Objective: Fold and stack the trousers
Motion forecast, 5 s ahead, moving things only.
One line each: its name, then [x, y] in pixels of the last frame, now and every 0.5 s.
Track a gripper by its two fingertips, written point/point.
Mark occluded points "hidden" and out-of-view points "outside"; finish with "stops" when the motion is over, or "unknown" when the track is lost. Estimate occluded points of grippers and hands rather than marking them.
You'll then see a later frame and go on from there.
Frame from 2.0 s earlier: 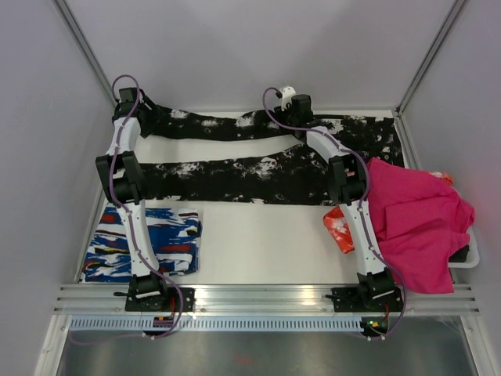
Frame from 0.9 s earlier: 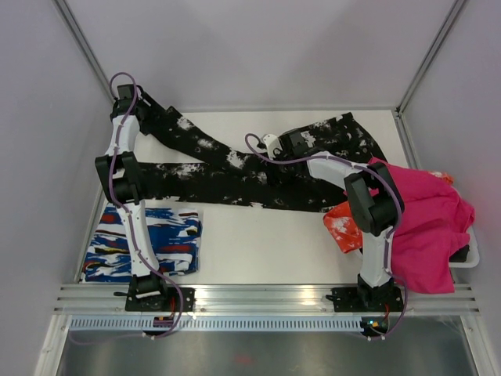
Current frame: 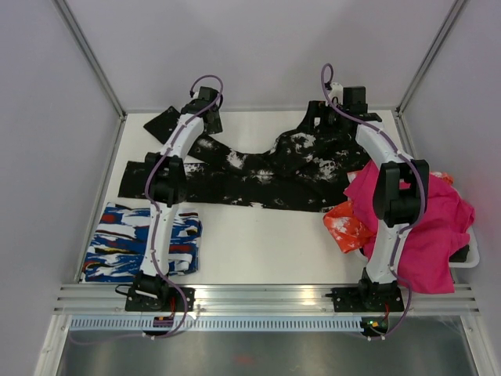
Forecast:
robot's left gripper: [195, 136]/[213, 133] [195, 144]/[213, 140] [205, 143]/[211, 142] [204, 137]/[204, 137] [195, 118]/[195, 118] [179, 126]/[192, 119] [194, 108]/[211, 112] [196, 133]/[211, 141] [199, 138]/[206, 142] [179, 115]/[179, 115] [171, 135]/[171, 135]
robot's right gripper: [297, 130]/[314, 129] [300, 127]/[317, 127] [299, 126]/[317, 127] [299, 127]/[316, 129] [302, 136]/[320, 139] [308, 144]/[328, 149] [309, 145]/[329, 150] [308, 145]/[328, 150] [308, 145]/[328, 150] [309, 144]/[329, 150] [311, 139]/[331, 145]

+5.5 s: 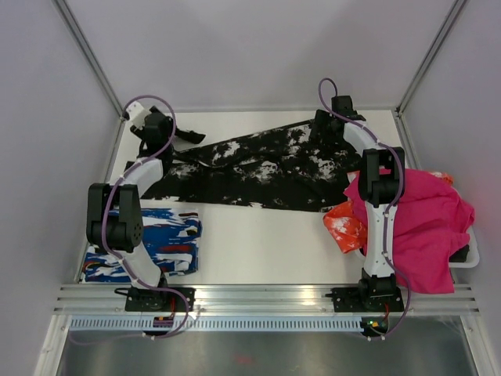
black and white tie-dye trousers: [269, 167] [269, 167] [269, 167] [269, 168] [269, 168] [269, 168] [271, 168] [275, 163] [278, 155] stops
robot's left gripper: [153, 129]/[165, 119] [171, 108]/[192, 113] [203, 137]/[219, 146] [200, 145]/[214, 150] [202, 145]/[202, 145] [140, 115]/[140, 115] [128, 153]/[128, 153] [134, 112]/[134, 112] [149, 87]/[149, 87] [143, 113]/[143, 113] [132, 135]/[140, 122]
robot's right gripper: [312, 138]/[332, 144] [312, 138]/[332, 144] [312, 138]/[332, 144] [312, 138]/[332, 144] [312, 138]/[332, 144] [295, 136]/[314, 136] [284, 137]/[290, 136] [313, 129]/[314, 130] [324, 125]/[327, 127] [314, 118]/[326, 122] [317, 114]/[333, 119]

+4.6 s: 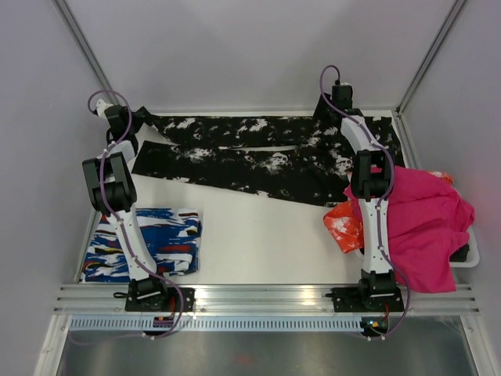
black and white tie-dye trousers: [279, 154] [278, 154] [278, 154] [278, 154] [278, 154] [274, 157] [270, 159] stops
robot's left gripper: [141, 113]/[141, 113] [130, 138]/[139, 125] [145, 148]/[160, 141] [147, 178]/[158, 166] [152, 173]/[155, 170] [144, 184]/[144, 184] [126, 190]/[126, 190] [118, 147]/[132, 133] [160, 130]/[160, 130] [166, 134]/[166, 134] [159, 139]/[159, 139]
robot's right gripper: [314, 116]/[327, 121] [318, 117]/[335, 121] [336, 117]/[355, 123] [335, 128]/[355, 135] [339, 131]/[359, 138] [348, 136]/[368, 144] [352, 145]/[373, 153] [361, 125]/[362, 125] [341, 132]/[341, 132] [338, 132]/[338, 132] [328, 125]/[328, 125]

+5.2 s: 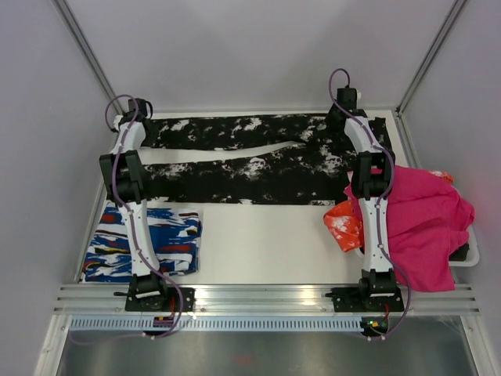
robot's left gripper: [155, 142]/[155, 142] [145, 151]/[145, 151] [150, 131]/[154, 129] [163, 130]/[167, 128] [170, 138]/[174, 135] [162, 143]/[168, 138] [161, 140]/[167, 136] [160, 139]/[166, 135] [150, 136]/[161, 130] [172, 121]/[173, 121] [195, 126]/[211, 122]
robot's right gripper: [326, 124]/[326, 124] [327, 118]/[339, 123] [359, 128]/[367, 131] [355, 133]/[360, 135] [351, 118]/[359, 122] [349, 118]/[367, 126] [344, 149]/[348, 150] [344, 170]/[344, 170] [341, 171]/[344, 172] [332, 115]/[332, 115] [316, 137]/[330, 138]

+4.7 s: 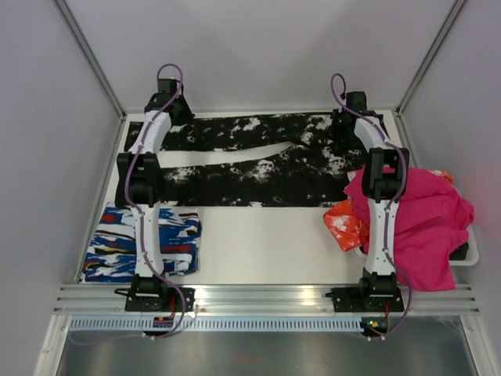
robot's left gripper: [193, 120]/[194, 120] [183, 129]/[203, 125] [182, 133]/[203, 129] [187, 143]/[205, 134] [183, 147]/[198, 136] [170, 142]/[184, 130] [147, 139]/[158, 125] [147, 141]/[161, 127] [133, 151]/[148, 132] [143, 206]/[151, 185] [146, 208]/[153, 190]
robot's right gripper: [327, 137]/[328, 137] [312, 136]/[331, 137] [311, 128]/[332, 129] [306, 116]/[326, 119] [304, 118]/[323, 122] [293, 131]/[313, 132] [284, 142]/[303, 142] [285, 150]/[304, 144] [288, 126]/[309, 122] [313, 137]/[335, 142] [330, 142]/[352, 150]

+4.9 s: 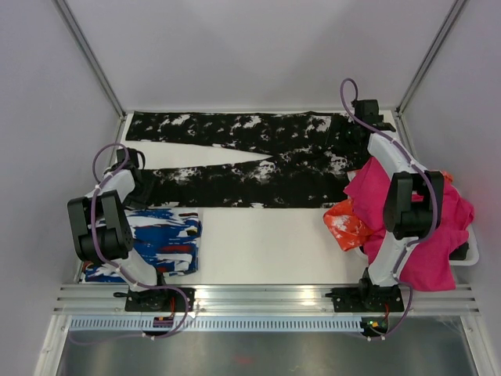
black and white tie-dye trousers: [267, 160] [268, 159] [270, 157] [272, 156] [272, 156] [273, 156] [274, 152] [275, 144] [276, 135] [276, 128] [275, 128]
orange and white garment: [348, 225] [348, 225] [348, 225] [348, 225] [352, 232] stops
robot's left gripper: [146, 207]/[153, 189] [145, 203]/[149, 191] [145, 189]/[145, 189] [141, 173]/[141, 173] [140, 172]/[140, 172] [140, 174]/[140, 174] [139, 173]/[139, 173] [134, 148]/[134, 148] [136, 126]/[136, 126] [138, 110]/[138, 110] [143, 111]/[143, 111]
robot's right gripper: [324, 145]/[346, 152] [333, 143]/[355, 151] [333, 152]/[353, 165] [312, 171]/[332, 186] [305, 182]/[320, 202] [314, 191]/[324, 205] [326, 195]/[326, 195] [333, 158]/[333, 158] [325, 125]/[325, 125] [320, 112]/[320, 112] [314, 113]/[314, 113]

